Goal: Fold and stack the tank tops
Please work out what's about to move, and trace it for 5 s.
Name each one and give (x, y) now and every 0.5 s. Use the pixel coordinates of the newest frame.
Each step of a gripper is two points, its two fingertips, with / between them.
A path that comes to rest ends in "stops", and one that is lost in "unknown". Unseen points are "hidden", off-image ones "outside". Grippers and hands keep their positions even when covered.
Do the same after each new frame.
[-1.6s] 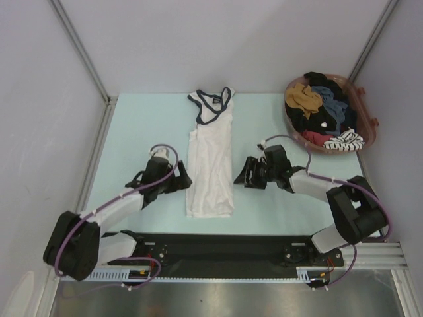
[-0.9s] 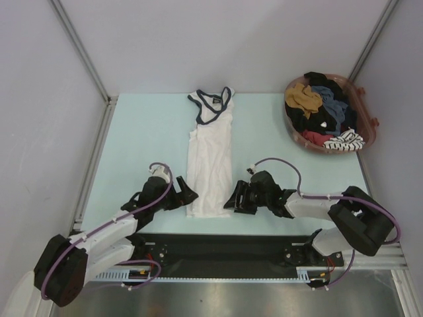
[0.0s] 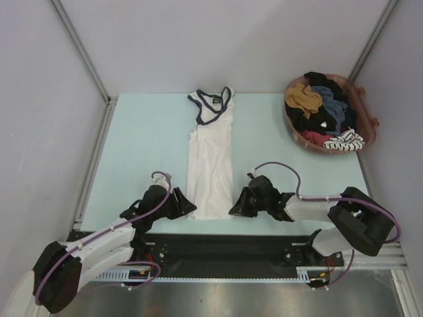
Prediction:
white tank top with navy trim: (211, 155) (211, 158) (212, 162) (212, 161) (212, 150) (212, 144) (212, 141) (212, 139) stops
robot's left gripper: (188, 211)/(195, 208) (194, 215)/(194, 215) (193, 224)/(193, 224) (193, 216)/(193, 216) (193, 193)/(193, 193) (192, 173)/(192, 173) (193, 163)/(193, 163) (194, 149)/(194, 149) (195, 148)/(195, 148) (196, 147)/(198, 146) (183, 146)/(198, 139)
robot's right gripper: (230, 213)/(230, 213) (231, 214)/(231, 214) (235, 221)/(235, 221) (236, 214)/(236, 214) (237, 190)/(237, 190) (234, 168)/(234, 168) (234, 158)/(234, 158) (233, 148)/(233, 148) (232, 144)/(232, 144) (230, 142)/(233, 143) (229, 137)/(240, 142)

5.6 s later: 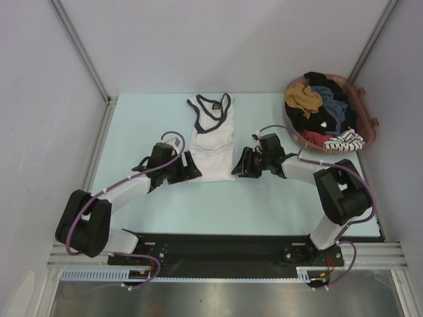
white tank top with navy trim: (212, 138) (212, 138) (212, 138) (212, 138) (212, 138) (212, 138) (212, 138) (212, 138) (213, 138) (214, 147) (215, 158)
robot's left gripper: (185, 178)/(200, 174) (204, 172)/(209, 171) (201, 177)/(205, 175) (186, 179)/(194, 176) (185, 180)/(195, 177) (184, 181)/(193, 177) (186, 182)/(193, 180) (189, 181)/(194, 179) (194, 179)/(194, 179) (189, 192)/(189, 192) (190, 181)/(190, 181)
robot's right gripper: (233, 173)/(239, 175) (225, 175)/(225, 175) (233, 176)/(233, 176) (233, 176)/(237, 177) (231, 177)/(234, 177) (230, 177)/(234, 178) (233, 178)/(233, 178) (233, 178)/(233, 178) (234, 178)/(234, 178) (235, 185)/(235, 185) (238, 173)/(238, 173)

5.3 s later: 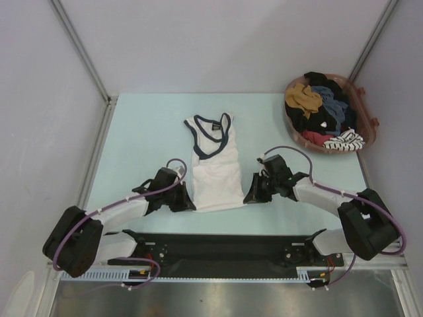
white tank top with navy trim: (215, 164) (216, 167) (218, 171) (217, 161) (217, 156) (218, 154) (218, 149) (217, 144) stops
robot's left gripper: (195, 208)/(195, 208) (192, 208)/(192, 208) (194, 214)/(194, 214) (192, 186)/(192, 186) (192, 163)/(192, 163) (193, 141)/(193, 141) (193, 131)/(193, 131) (193, 126)/(193, 126) (186, 128)/(198, 121) (181, 120)/(195, 113) (208, 128)/(214, 123)
robot's right gripper: (245, 201)/(245, 201) (243, 202)/(243, 202) (249, 208)/(249, 208) (248, 178)/(248, 178) (243, 154)/(243, 154) (240, 133)/(240, 133) (238, 124)/(238, 124) (234, 117)/(234, 117) (230, 115)/(238, 122) (237, 116)/(239, 117) (218, 120)/(218, 120)

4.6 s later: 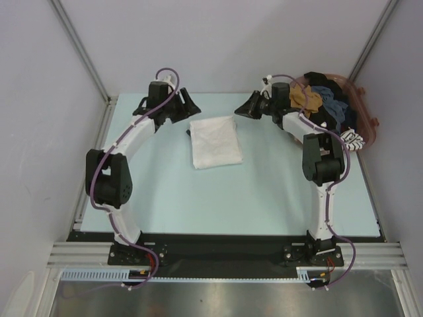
white tank top with navy trim: (215, 143) (216, 142) (217, 141) (217, 141) (217, 142) (217, 143) (217, 143) (217, 143) (217, 143) (220, 136) (178, 128)
robot's left gripper: (189, 117)/(201, 112) (207, 130)/(214, 126) (200, 126)/(207, 119) (202, 107)/(210, 101) (212, 122)/(220, 116) (209, 117)/(218, 111) (201, 110)/(212, 104) (189, 143)/(202, 136) (193, 157)/(205, 152) (206, 146)/(206, 146) (167, 130)/(167, 130)
robot's right gripper: (235, 113)/(235, 113) (218, 123)/(218, 123) (224, 118)/(224, 118) (216, 123)/(216, 123) (209, 158)/(209, 158) (212, 155)/(212, 155) (212, 169)/(212, 169) (216, 161)/(216, 161) (232, 159)/(233, 160) stops

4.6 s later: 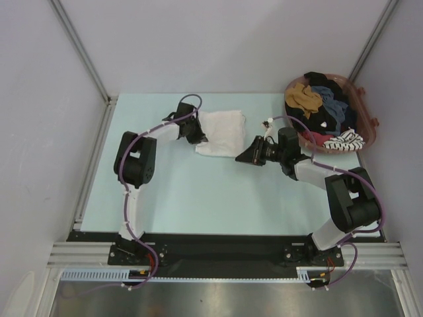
white tank top with navy trim: (221, 133) (163, 126) (156, 119) (153, 112) stops
pink laundry basket: (330, 114) (330, 114) (330, 114) (330, 114) (330, 114) (330, 114) (330, 114) (330, 114) (330, 114) (327, 116) (323, 119)
black tank top: (319, 119) (319, 119) (319, 119) (319, 119) (319, 119) (319, 119) (319, 119) (319, 119) (319, 119) (313, 109) (304, 95)
mustard tank top: (303, 100) (303, 100) (303, 100) (303, 100) (303, 100) (303, 100) (303, 100) (303, 100) (303, 100) (309, 100) (317, 99)
black tank top: (327, 87) (327, 87) (327, 87) (327, 87) (327, 87) (327, 87) (327, 87) (327, 87) (327, 87) (314, 83) (298, 78)
robot's left gripper: (206, 141)/(206, 141) (148, 136)/(148, 136) (155, 134)/(155, 134) (155, 124)/(155, 124) (151, 128)/(149, 112) (145, 147)/(149, 127) (155, 152)/(171, 143) (142, 177)/(159, 167) (147, 173)/(164, 167) stops
robot's right gripper: (236, 158)/(237, 159) (235, 158)/(235, 158) (234, 157)/(234, 158) (233, 158)/(233, 158) (234, 158)/(234, 158) (237, 158)/(238, 159) (260, 142)/(276, 143) (297, 112)/(317, 122) (294, 102)/(311, 110) (298, 116)/(298, 116) (302, 59)/(302, 59)

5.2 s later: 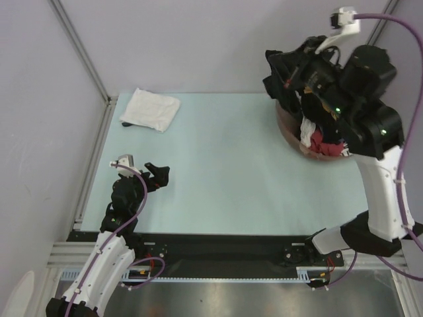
pink laundry basket: (321, 121) (311, 126) (303, 131) stops
black tank top: (301, 89) (305, 129) (308, 161) (307, 155) (307, 148) (291, 121) (285, 90) (311, 104) (280, 97) (295, 123) (305, 142)
blue tank top: hidden hidden (319, 141) hidden hidden hidden (277, 65) (297, 99) (264, 70) (261, 108) (260, 134)
mustard tank top: (321, 99) (308, 110) (297, 118) (295, 116) (294, 115) (288, 120) (276, 127) (272, 122) hidden hidden hidden
red tank top: (325, 143) hidden hidden hidden hidden hidden (317, 139) (318, 139) (318, 139) (319, 137) (319, 135)
black and white striped tank top: (348, 147) hidden hidden hidden hidden hidden (315, 106) hidden hidden hidden hidden
black tank top: (291, 76) hidden hidden hidden hidden hidden (261, 17) hidden (258, 59) (255, 97) (251, 124)
plain white tank top: (307, 131) hidden hidden hidden hidden hidden (273, 136) (299, 153) (267, 144) (267, 160) (270, 172)
robot's left gripper: (149, 173)/(167, 167) (150, 172)/(168, 167) (157, 173)/(175, 170) (161, 174)/(178, 171) stops
robot's right gripper: (274, 55)/(274, 55) (307, 46)/(307, 46) (287, 123)/(299, 126) (308, 150)/(330, 164) (317, 158)/(318, 158) (307, 53)/(307, 53) (332, 59)/(332, 59) (318, 71)/(318, 71) (302, 41)/(302, 41) (300, 81)/(300, 83) (290, 95)/(300, 106)

